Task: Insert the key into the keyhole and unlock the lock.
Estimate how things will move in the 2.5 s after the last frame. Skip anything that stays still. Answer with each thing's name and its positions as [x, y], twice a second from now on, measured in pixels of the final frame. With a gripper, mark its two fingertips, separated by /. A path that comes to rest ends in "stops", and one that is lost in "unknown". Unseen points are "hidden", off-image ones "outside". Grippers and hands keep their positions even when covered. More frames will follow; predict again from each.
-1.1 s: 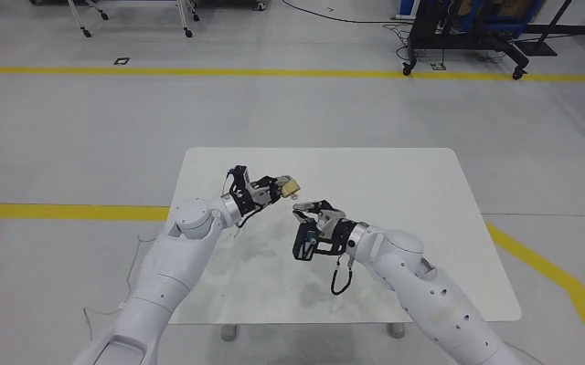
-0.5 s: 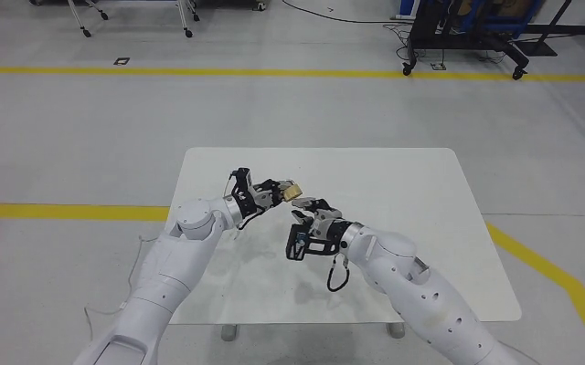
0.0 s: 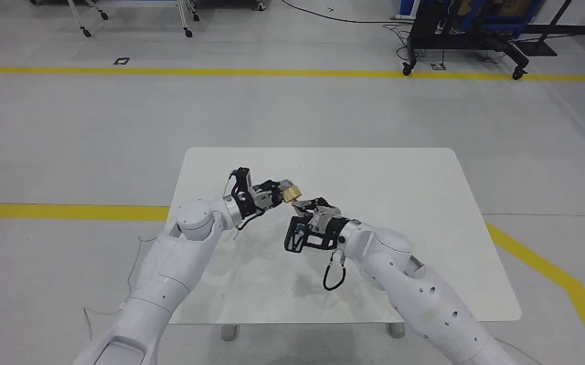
brass padlock: [289, 191] [297, 189] [305, 202] [312, 215] [317, 225] [315, 223]
small silver key: [296, 202] [309, 194] [317, 208] [325, 222] [328, 234] [321, 234]
robot's left gripper: [296, 184]/[296, 184] [297, 183]/[296, 183] [296, 183]/[296, 182] [308, 205]/[308, 204] [314, 220]/[319, 216] [296, 200]/[306, 169]
robot's right gripper: [296, 202]/[296, 201] [308, 190]/[308, 190] [307, 197]/[317, 181] [320, 208]/[357, 161] [320, 208]/[358, 161] [324, 203]/[364, 160]

